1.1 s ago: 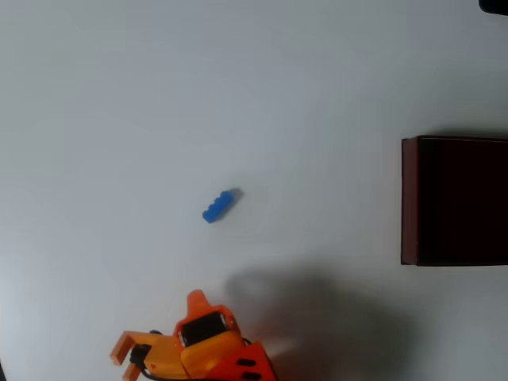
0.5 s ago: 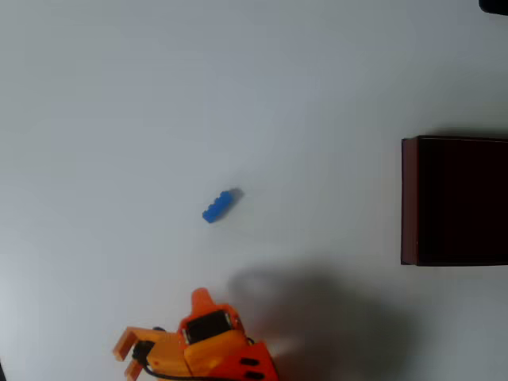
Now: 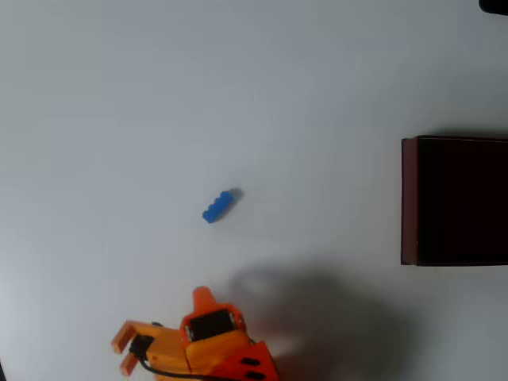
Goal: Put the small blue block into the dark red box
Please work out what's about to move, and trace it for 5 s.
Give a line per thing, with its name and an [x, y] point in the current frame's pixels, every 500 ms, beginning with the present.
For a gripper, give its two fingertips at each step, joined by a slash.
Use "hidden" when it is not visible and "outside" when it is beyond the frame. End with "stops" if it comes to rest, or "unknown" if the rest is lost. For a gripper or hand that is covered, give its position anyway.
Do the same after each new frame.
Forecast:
small blue block: [217, 206] [217, 206] [217, 206] hidden hidden hidden hidden hidden hidden [464, 193] [464, 193]
orange robot gripper: [202, 287]/[203, 294] [221, 275]/[212, 283] [262, 266]/[232, 265] [249, 243]/[217, 228] [237, 218]/[213, 203] [226, 208]/[215, 199] [260, 199]/[248, 192] [387, 217]/[371, 217] [476, 197]/[450, 204] [411, 209]/[401, 217] [241, 266]/[242, 273]

